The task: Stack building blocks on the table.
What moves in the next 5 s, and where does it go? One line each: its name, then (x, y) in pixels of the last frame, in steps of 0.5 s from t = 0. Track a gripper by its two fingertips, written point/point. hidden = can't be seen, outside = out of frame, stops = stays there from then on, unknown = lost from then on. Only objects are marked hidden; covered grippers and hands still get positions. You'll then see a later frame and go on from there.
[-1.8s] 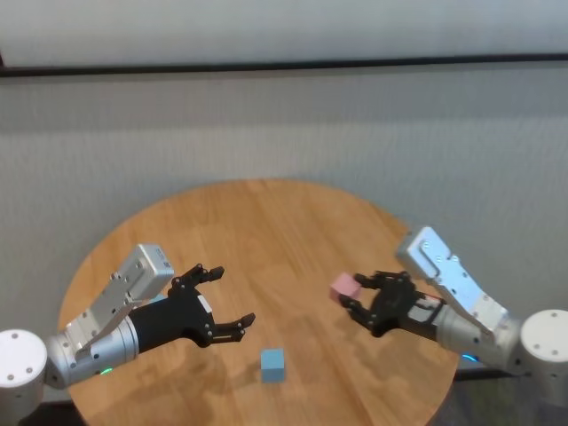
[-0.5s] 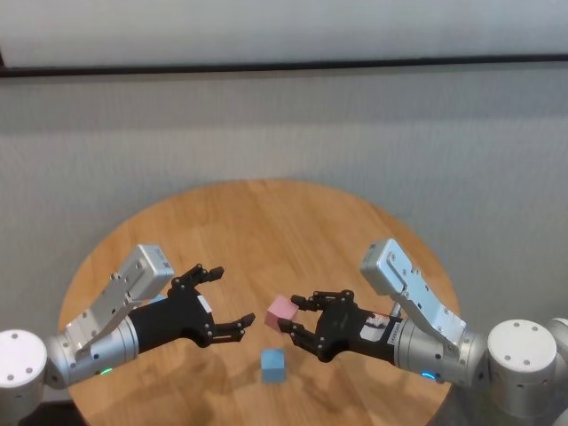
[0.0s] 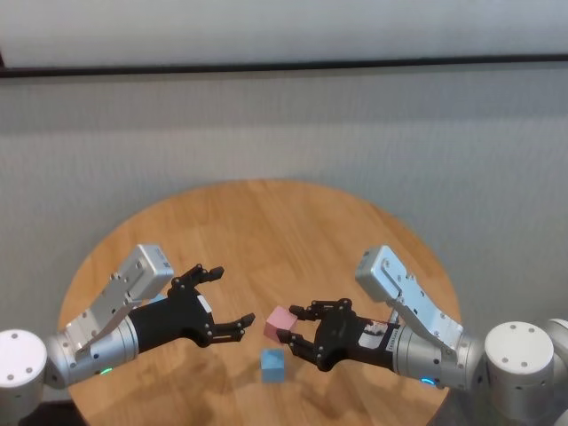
pink cube: (280, 325) (274, 341) (273, 344) (279, 352) (280, 353) (280, 353) (278, 353) (275, 353) stops
robot's right gripper: (277, 338)/(287, 321) (273, 349)/(282, 332) (275, 358)/(283, 340) (279, 365)/(287, 347) (280, 363)/(288, 345) (278, 363)/(287, 345) (276, 364)/(285, 346) (273, 364)/(282, 346) (271, 362)/(280, 344) (271, 361)/(280, 342) (267, 364)/(280, 338)

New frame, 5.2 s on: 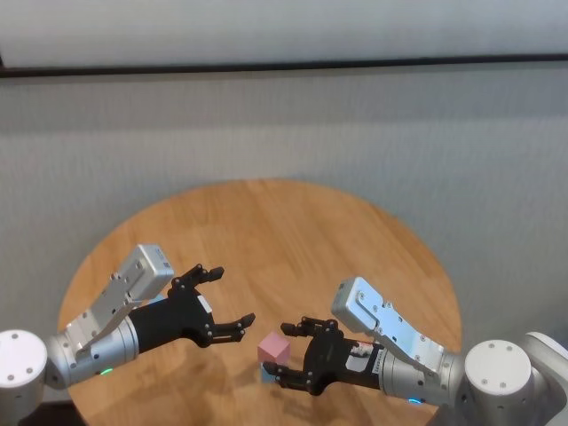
robot's left gripper: (224, 265)/(253, 308) (224, 265)/(253, 308) (224, 265)/(253, 308) (224, 265)/(253, 308) (217, 255)/(247, 298) (203, 248)/(234, 287) (190, 253)/(222, 290) (170, 249)/(203, 284) (156, 253)/(190, 289) (147, 255)/(182, 291) (138, 257)/(176, 289)
robot's right gripper: (266, 365)/(282, 332) (272, 350)/(297, 306) (300, 326)/(329, 283) (313, 322)/(344, 280) stops

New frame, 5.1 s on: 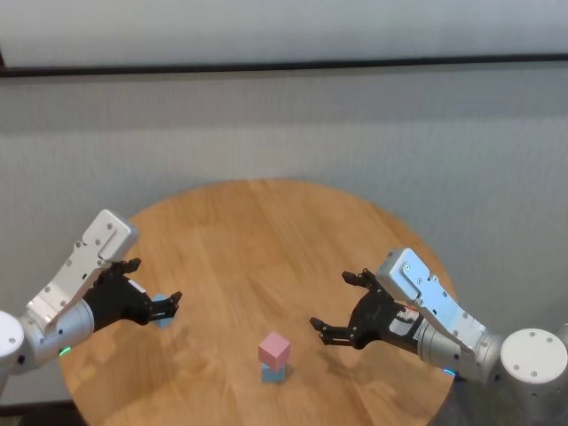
robot's left gripper: (136, 259)/(174, 291) (125, 270)/(165, 299) (124, 278)/(165, 306) (131, 283)/(171, 311) (139, 286)/(178, 314) (146, 287)/(184, 316) (144, 288)/(182, 316) stops

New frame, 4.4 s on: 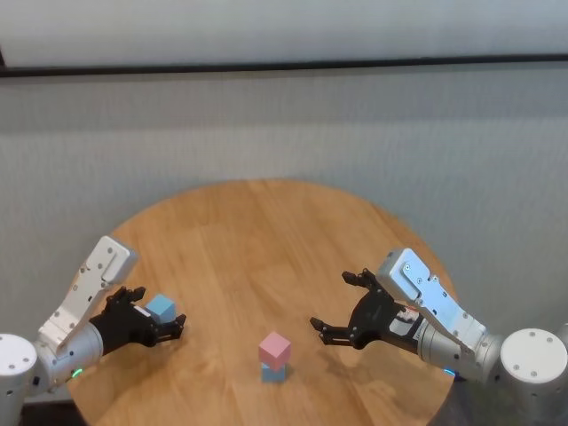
light blue cube: (161, 311) (161, 311) (161, 311) (162, 306) (167, 285) (179, 278) (199, 291) (220, 303) (234, 310) (246, 313) (259, 322)
robot's left gripper: (141, 287)/(180, 313) (141, 290)/(178, 315) (146, 295)/(175, 314) (153, 296)/(171, 309) (158, 278)/(174, 290) (174, 263)/(189, 276) (195, 275)/(209, 290) (217, 286)/(230, 304) (232, 293)/(243, 311) (244, 294)/(255, 313) (259, 303)/(269, 324)

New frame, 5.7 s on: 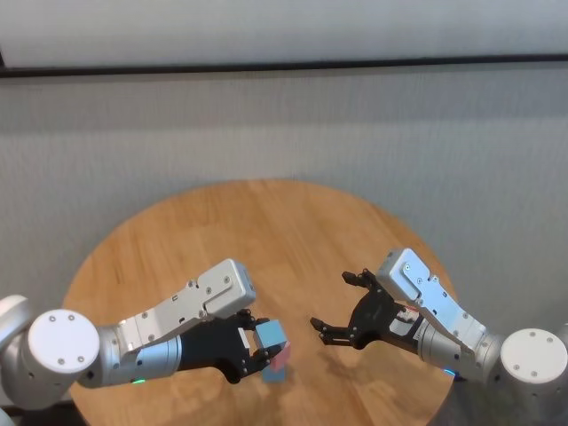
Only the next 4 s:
robot's left gripper: (271, 316)/(280, 337) (277, 316)/(286, 337) (278, 318)/(287, 339) (277, 317)/(287, 338) (274, 309)/(289, 340) (269, 282)/(293, 329) (249, 242)/(280, 286) (228, 224)/(262, 260) (227, 223)/(261, 260)

